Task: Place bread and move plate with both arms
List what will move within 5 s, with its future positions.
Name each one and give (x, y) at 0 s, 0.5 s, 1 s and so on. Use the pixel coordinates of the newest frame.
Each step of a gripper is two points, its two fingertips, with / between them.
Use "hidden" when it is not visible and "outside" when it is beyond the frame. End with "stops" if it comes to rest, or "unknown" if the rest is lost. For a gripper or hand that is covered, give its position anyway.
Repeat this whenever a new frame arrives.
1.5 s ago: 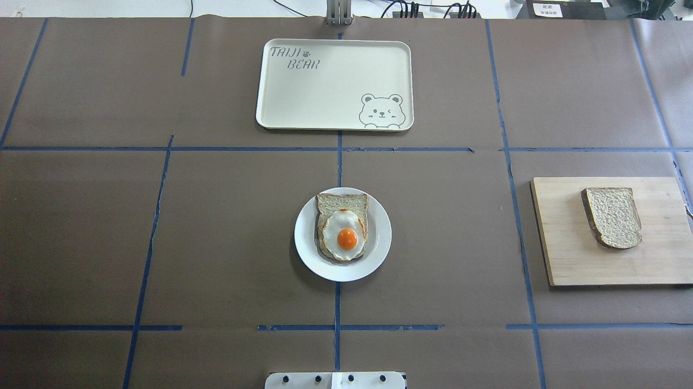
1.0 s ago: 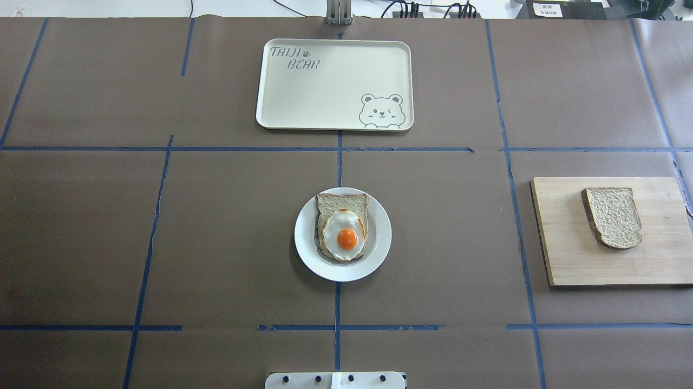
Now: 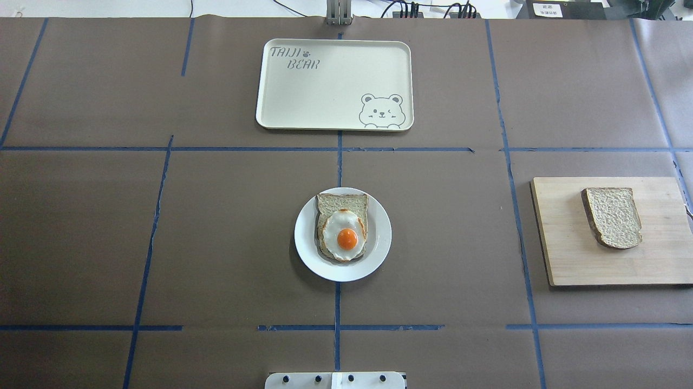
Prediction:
robot's right gripper: outside outside outside outside (672, 192)/outside (637, 207)/(675, 211) (624, 208)/(662, 211) (625, 212)/(661, 215) (623, 214)/(657, 216) (625, 217)/(653, 219) (627, 218)/(646, 220)

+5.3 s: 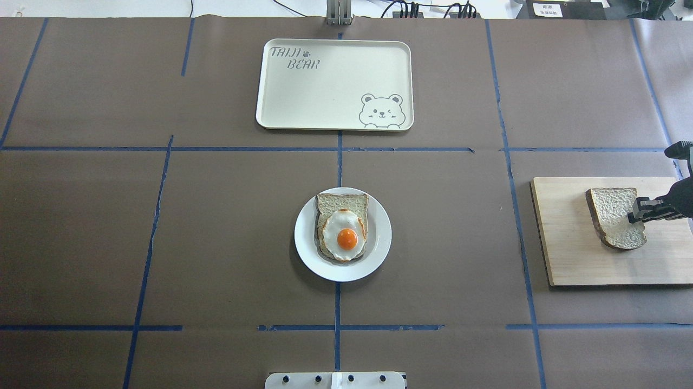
plain bread slice: (617, 218) (611, 214) (604, 211) (590, 195) (518, 160) (401, 172) (349, 202) (333, 219) (341, 223) stops
robot's right gripper: (631, 219)/(639, 219) (633, 219)/(636, 219) (629, 213)/(631, 214) (618, 192)/(619, 192) (542, 154)/(543, 155) (426, 172)/(427, 172) (360, 213)/(361, 214) (352, 222)/(353, 222) (361, 225)/(362, 225) (366, 230)/(368, 230) (357, 219)/(379, 224)

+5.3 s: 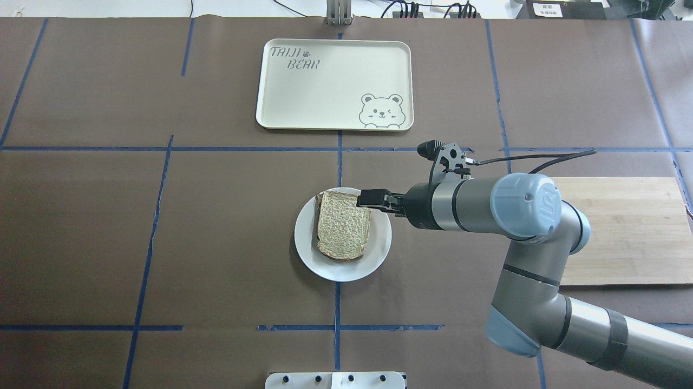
robot's left gripper: outside outside (60, 151)/(95, 139) (135, 162)/(164, 144) (208, 195)/(234, 178) (255, 218)/(274, 206) (276, 228)/(293, 215) (284, 236)/(299, 223) (299, 242)/(313, 230) (304, 241)/(313, 233) (306, 243)/(314, 237)
robot's right gripper: (360, 201)/(396, 210) (403, 163)/(444, 174) (458, 149)/(503, 149) (520, 130)/(565, 123) (546, 123)/(591, 114) (548, 124)/(593, 115) (549, 122)/(594, 114) stops

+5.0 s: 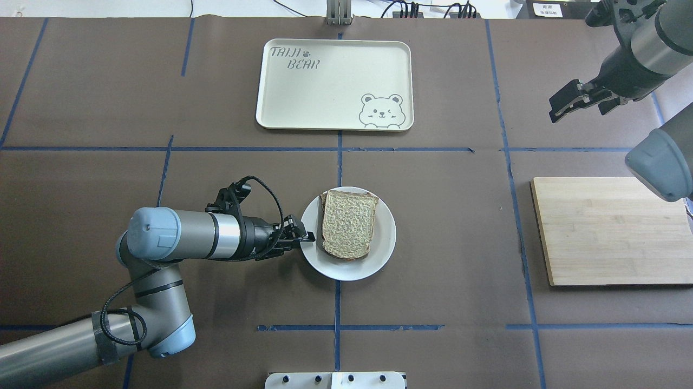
plain bread slice: (350, 224) (351, 224) (353, 221) (356, 213) (361, 199) (359, 161) (354, 108) (351, 70) (343, 56) (334, 54) (332, 58)
white round plate: (348, 233) (349, 233) (351, 231) (354, 224) (358, 212) (359, 175) (356, 123) (353, 85) (344, 70) (335, 67) (334, 71)
bread slice with fried egg: (348, 226) (349, 226) (350, 224) (353, 217) (357, 204) (355, 168) (351, 116) (348, 79) (340, 65) (330, 62) (329, 67)
robot's left gripper: (306, 244)/(314, 237) (312, 246)/(320, 240) (317, 248)/(322, 244) (321, 236)/(323, 235) (326, 223)/(327, 222) (327, 190)/(328, 189) (327, 137)/(328, 135) (333, 105)/(333, 104) (331, 89)/(331, 87) (318, 88)/(319, 86) (322, 92)/(322, 90)
robot's right gripper: (553, 119)/(598, 111) (554, 117)/(599, 110) (556, 116)/(602, 108) (558, 117)/(604, 109) (564, 118)/(610, 111) (582, 118)/(629, 109) (633, 113)/(680, 99) (670, 109)/outside (692, 115)/outside stops

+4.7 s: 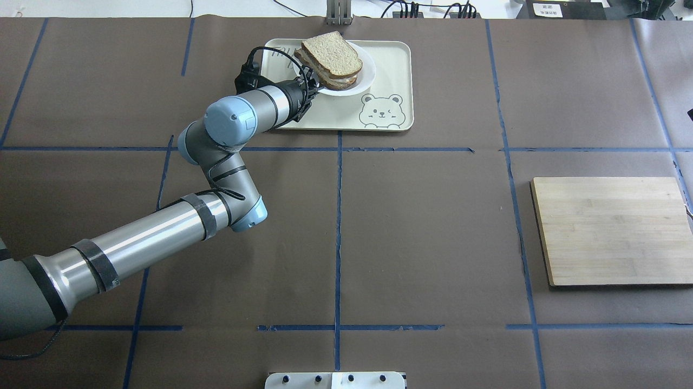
robot's left gripper: (320, 89)/(320, 88) (321, 95)/(322, 92) (300, 122)/(314, 93) (258, 132)/(290, 106) (140, 130)/(182, 120) outside/(38, 132) outside outside outside stops

